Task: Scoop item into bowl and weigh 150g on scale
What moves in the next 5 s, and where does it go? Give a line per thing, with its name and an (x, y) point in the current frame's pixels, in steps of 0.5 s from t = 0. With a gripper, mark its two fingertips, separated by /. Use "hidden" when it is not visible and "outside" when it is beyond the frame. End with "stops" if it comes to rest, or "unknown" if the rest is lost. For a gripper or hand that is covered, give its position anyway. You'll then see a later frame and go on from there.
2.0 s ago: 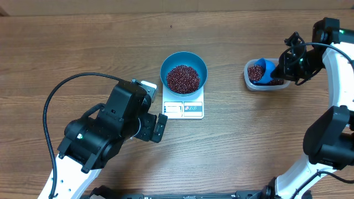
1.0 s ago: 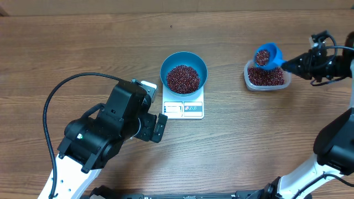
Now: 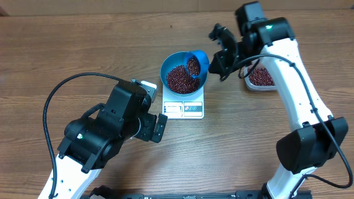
blue plastic scoop: (199, 63) (194, 62) (193, 59) (192, 57) (192, 58) (190, 60) stops
robot's right gripper: (211, 71)/(211, 71) (205, 69)/(205, 69) (204, 65)/(205, 65) (205, 66)/(205, 66) (205, 66)/(205, 66) (200, 72)/(200, 71) stops

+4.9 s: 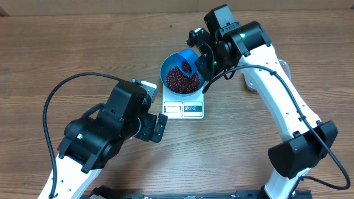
blue plastic scoop: (189, 62) (189, 62) (190, 63) (190, 63) (191, 64) (191, 63) (194, 61) (251, 34) (279, 22) (279, 25) (273, 44)
robot's right gripper: (202, 71)/(202, 71) (203, 72)/(203, 72) (203, 72)/(204, 72) (203, 72)/(204, 72) (204, 71)/(204, 71) (204, 71)/(204, 71) (204, 71)/(205, 71) (271, 40)/(271, 40) (296, 41)/(296, 41) (296, 43)/(296, 43) (291, 58)/(291, 58)

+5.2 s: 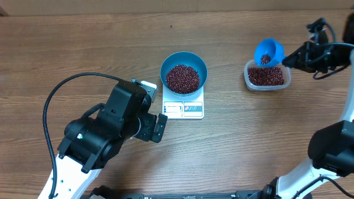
blue plastic scoop: (270, 54) (276, 60) (281, 67) (283, 66) (243, 40) (202, 39) (188, 56) (186, 61) (185, 63) (182, 67) (181, 69)
robot's right gripper: (284, 64)/(284, 64) (293, 76)/(293, 76) (281, 72)/(282, 72) (285, 70)/(286, 70) (254, 39)/(254, 39) (207, 54)/(208, 54) (200, 64)/(201, 64) (200, 72)/(200, 72) (199, 70)/(200, 70) (197, 75)/(197, 75) (197, 79)/(197, 79)

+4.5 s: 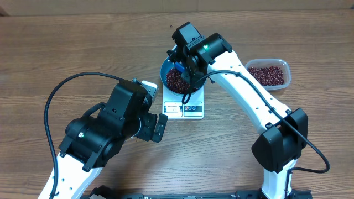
blue plastic scoop: (182, 67) (181, 69) (181, 70) (186, 67) (196, 54) (203, 45) (199, 51) (193, 57) stops
robot's right gripper: (197, 75)/(197, 75) (197, 79)/(197, 79) (195, 80)/(196, 80) (201, 75)/(201, 75) (213, 58)/(213, 58) (219, 55)/(219, 55) (211, 64)/(211, 64) (210, 67)/(210, 67) (207, 70)/(207, 69) (210, 67)/(210, 66) (209, 67)/(209, 66)

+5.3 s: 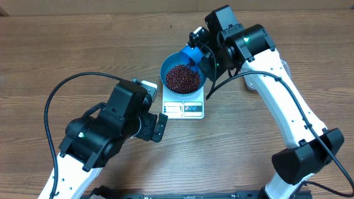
blue plastic scoop: (192, 57) (191, 58) (189, 59) (189, 60) (190, 61) (191, 62) (191, 62) (192, 63) (191, 64) stops

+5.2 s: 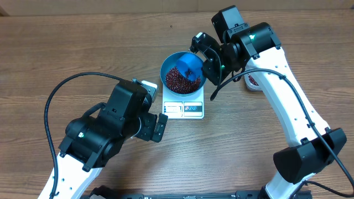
blue plastic scoop: (191, 66) (192, 65) (192, 65) (192, 65) (194, 64) (195, 63) (195, 62) (195, 62) (193, 59) (244, 58) (284, 56)
robot's right gripper: (207, 74)/(207, 74) (208, 73)/(209, 73) (208, 74)/(208, 73) (208, 74)/(209, 73) (209, 73)/(209, 73) (210, 72)/(210, 72) (210, 71)/(210, 71) (210, 71)/(210, 71) (214, 64)/(214, 64) (279, 54)/(280, 54) (293, 67)/(293, 67)

